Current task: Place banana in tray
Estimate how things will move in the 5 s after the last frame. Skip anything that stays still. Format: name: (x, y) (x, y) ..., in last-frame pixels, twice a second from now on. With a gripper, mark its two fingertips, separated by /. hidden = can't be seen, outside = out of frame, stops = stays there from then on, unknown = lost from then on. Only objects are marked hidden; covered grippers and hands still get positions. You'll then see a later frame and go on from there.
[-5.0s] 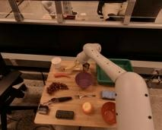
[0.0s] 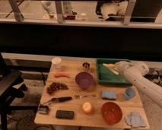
yellow banana: (112, 66) (113, 66) (113, 67) (114, 67) (115, 67) (116, 67) (117, 68) (117, 68) (118, 68) (119, 68) (120, 69)
robot's right gripper: (116, 66)/(116, 63) (118, 67)/(117, 62) (119, 68)/(118, 61) (120, 68)/(119, 62) (121, 68)/(120, 63) (120, 67)/(120, 64) (121, 68)/(120, 64) (121, 69)/(121, 64) (122, 68)/(122, 65) (123, 69)/(122, 64) (123, 69)/(123, 65)

